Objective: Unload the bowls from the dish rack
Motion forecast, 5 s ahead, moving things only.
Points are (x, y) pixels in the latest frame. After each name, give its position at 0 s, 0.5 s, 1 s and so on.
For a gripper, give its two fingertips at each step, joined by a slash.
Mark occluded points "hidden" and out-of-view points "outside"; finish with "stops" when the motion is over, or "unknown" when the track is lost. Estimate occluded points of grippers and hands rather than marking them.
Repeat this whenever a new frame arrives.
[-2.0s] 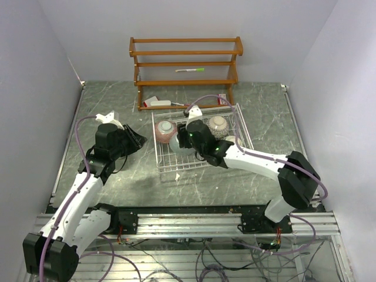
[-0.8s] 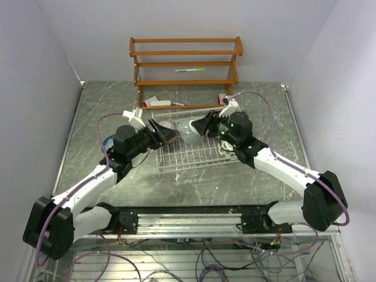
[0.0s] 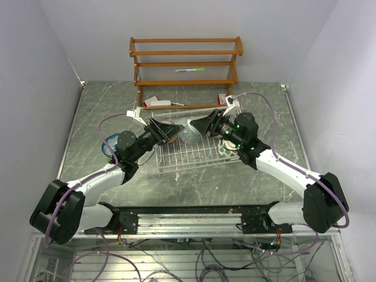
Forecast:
grey-blue bowl: (189, 132) (187, 132) (181, 132) (153, 136) (126, 139) (118, 141) (117, 143) (116, 144) stops
robot's left gripper: (180, 129)/(183, 126) (185, 127)/(185, 126) (189, 130)/(189, 130) (181, 120)/(181, 120) (140, 127)/(140, 127) (120, 134)/(120, 134) (127, 136)/(127, 136) (126, 138)/(126, 138) (125, 140)/(128, 139) (121, 140)/(127, 138) (120, 137)/(126, 135)
robot's right gripper: (192, 122)/(197, 121) (190, 121)/(195, 121) (193, 120)/(194, 120) (204, 119)/(207, 119) (208, 124)/(212, 124) (210, 126)/(214, 126) (213, 127)/(217, 127) (214, 129)/(217, 128) stops

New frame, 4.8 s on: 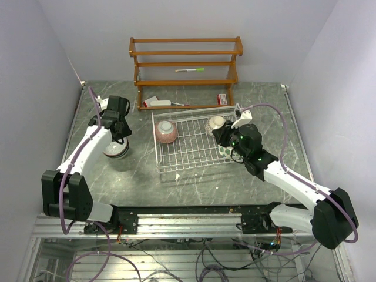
red patterned bowl: (166, 132) (166, 132) (166, 132) (166, 132) (166, 132) (166, 132) (166, 132) (168, 134) (176, 132) (184, 129) (187, 127)
robot's left gripper: (119, 137)/(125, 134) (121, 140)/(127, 138) (131, 138)/(137, 135) (130, 139)/(137, 136) (131, 139)/(138, 136) (131, 139)/(138, 136) (131, 140)/(138, 137) (131, 140)/(138, 137) (132, 140)/(138, 137) (147, 133)/(155, 130) (163, 133)/(169, 130)
robot's right gripper: (213, 130)/(217, 130) (210, 130)/(217, 130) (179, 128)/(193, 124) (158, 126)/(174, 121) (158, 121)/(174, 117) (158, 127)/(172, 123) (161, 126)/(170, 123) (165, 127)/(174, 125) (176, 124)/(185, 122) (187, 122)/(196, 121) (194, 118)/(201, 118)

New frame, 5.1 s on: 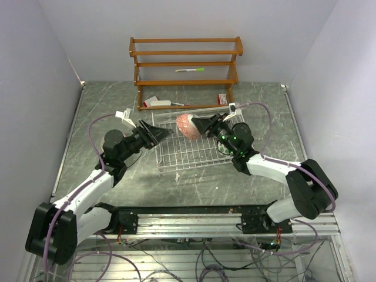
red patterned bowl: (188, 126) (187, 126) (185, 127) (186, 126) (186, 126) (182, 127) (171, 129) (148, 130) hidden (118, 129) (116, 135)
robot's left gripper: (167, 133)/(172, 130) (176, 132)/(179, 129) (181, 130)/(182, 129) (182, 128)/(182, 127) (183, 126)/(183, 126) (182, 128)/(182, 128) (175, 127)/(175, 127) (148, 130)/(148, 130) (136, 130)/(136, 130) (128, 124)/(128, 124) (126, 133)/(126, 133)
robot's right gripper: (194, 118)/(200, 118) (193, 117)/(197, 117) (192, 119)/(195, 119) (192, 119)/(195, 118) (192, 118)/(196, 118) (194, 121)/(197, 120) (199, 122)/(205, 121) (200, 125)/(207, 125) (201, 126)/(207, 125) (202, 128)/(208, 128) (203, 128)/(209, 128)

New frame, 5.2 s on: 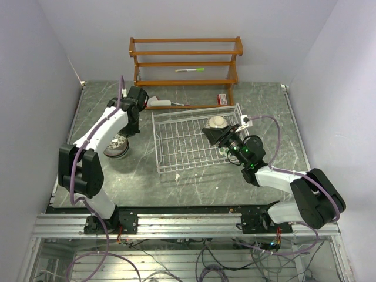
white bowl with brown pattern: (217, 126) (217, 126) (217, 126) (217, 126) (217, 126) (217, 126) (217, 125) (216, 124) (209, 121) (197, 123) (194, 122)
robot's left gripper: (126, 136)/(126, 136) (126, 139)/(126, 139) (123, 141)/(127, 141) (120, 135)/(124, 135) (135, 124)/(139, 124) (157, 121)/(160, 120) (160, 122)/(162, 121) (163, 122)/(165, 121) (168, 123)/(172, 122) (177, 123)/(180, 122) (179, 123)/(181, 122)
robot's right gripper: (204, 128)/(210, 128) (204, 129)/(210, 129) (204, 130)/(210, 129) (208, 122)/(219, 122) (209, 116)/(224, 117) (213, 120)/(226, 120) (215, 117)/(224, 118) (214, 118)/(223, 118) (211, 114)/(219, 115) (202, 115)/(208, 115) (200, 117)/(202, 117)

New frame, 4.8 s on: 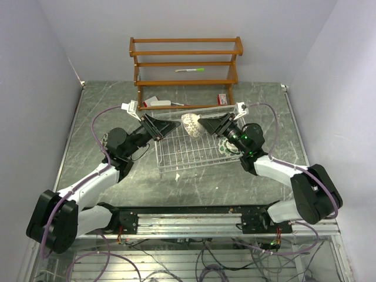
white bowl with brown pattern: (193, 125) (194, 119) (194, 120) (195, 120) (196, 120) (196, 120) (197, 121) (194, 124) (176, 124) (139, 129) (121, 132)
robot's left gripper: (177, 124)/(179, 123) (180, 124)/(182, 123) (186, 126)/(188, 125) (187, 121)/(189, 121) (190, 121)/(191, 120) (193, 120)/(193, 119) (194, 120)/(194, 120) (192, 124)/(192, 124) (178, 120)/(178, 120) (149, 124)/(149, 124) (133, 127)/(133, 127)
robot's right gripper: (200, 119)/(204, 119) (203, 114)/(204, 114) (203, 114)/(205, 115) (203, 115)/(205, 115) (205, 114)/(206, 115) (205, 114)/(206, 115) (206, 115)/(207, 116) (212, 116)/(213, 117) (216, 120)/(218, 121) (217, 122)/(219, 122) (218, 122)/(220, 124)

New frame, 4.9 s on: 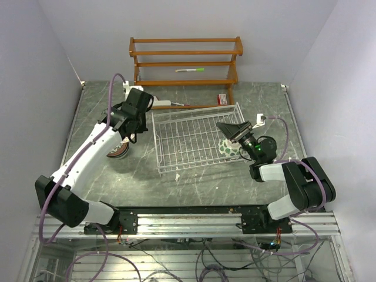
white bowl with brown pattern: (122, 131) (114, 136) (113, 140) stops
green leaf bowl: (231, 146) (231, 146) (231, 146) (231, 146) (231, 146) (231, 146) (231, 146) (231, 146) (231, 146) (228, 146) (223, 147)
robot's left gripper: (137, 127)/(137, 127) (124, 132)/(124, 132) (124, 137)/(124, 137) (125, 139)/(125, 139) (124, 139)/(126, 139) (121, 139)/(128, 139) (117, 133)/(128, 132) (139, 118)/(148, 116) (152, 122)/(159, 120) (152, 125)/(159, 123) (152, 126)/(159, 124)
robot's right gripper: (218, 122)/(220, 124) (219, 125)/(221, 127) (220, 127)/(221, 130) (220, 128)/(221, 131) (220, 129)/(221, 132) (221, 128)/(223, 130) (226, 117)/(231, 118) (228, 121)/(242, 123) (220, 134)/(237, 133) (221, 140)/(241, 140) (220, 138)/(232, 138)

